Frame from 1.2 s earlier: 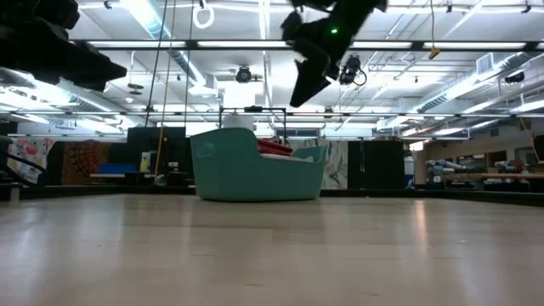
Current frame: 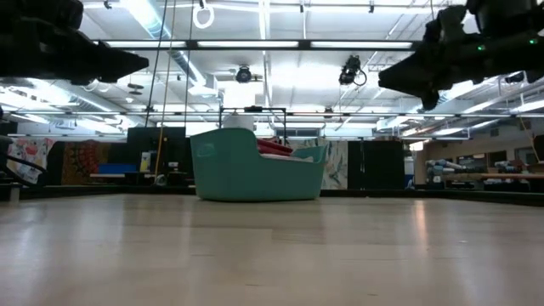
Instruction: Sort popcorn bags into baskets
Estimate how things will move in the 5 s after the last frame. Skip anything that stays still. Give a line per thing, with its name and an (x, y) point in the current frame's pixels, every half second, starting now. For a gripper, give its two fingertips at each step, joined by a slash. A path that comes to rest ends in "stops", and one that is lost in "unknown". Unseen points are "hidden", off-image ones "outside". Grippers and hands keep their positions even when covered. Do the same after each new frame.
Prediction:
robot's left gripper: (147, 63)/(141, 61) (148, 36)/(145, 34) stops
robot's right gripper: (376, 76)/(376, 83) (391, 85)/(391, 92) (398, 90)/(397, 97) (401, 83)/(400, 91) stops

